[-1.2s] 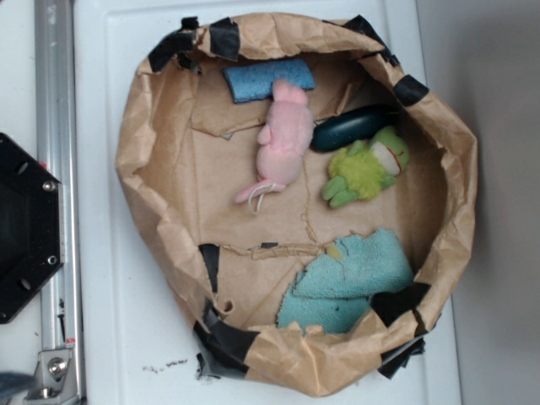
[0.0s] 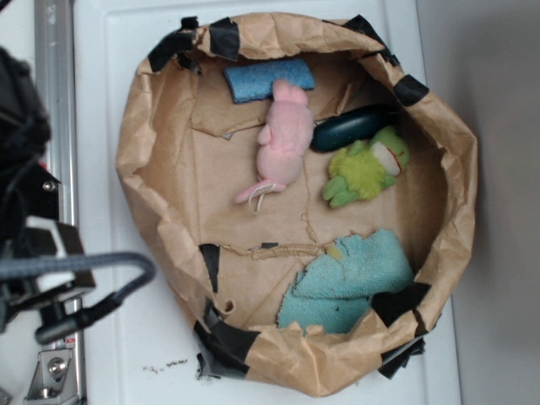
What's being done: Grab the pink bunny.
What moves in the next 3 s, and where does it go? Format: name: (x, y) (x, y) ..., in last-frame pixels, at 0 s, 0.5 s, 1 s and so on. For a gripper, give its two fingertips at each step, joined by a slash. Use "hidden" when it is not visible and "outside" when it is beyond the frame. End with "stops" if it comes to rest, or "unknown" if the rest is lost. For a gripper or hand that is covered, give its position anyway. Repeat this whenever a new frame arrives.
pink plush bunny: (282, 142) (282, 142) (282, 142) (282, 142) (282, 142) (279, 142) (264, 140)
black robot gripper: outside outside (220, 163)/(277, 113) (236, 159)/(289, 119) (247, 150)/(300, 122) (255, 142)/(306, 125) (245, 144)/(291, 133)

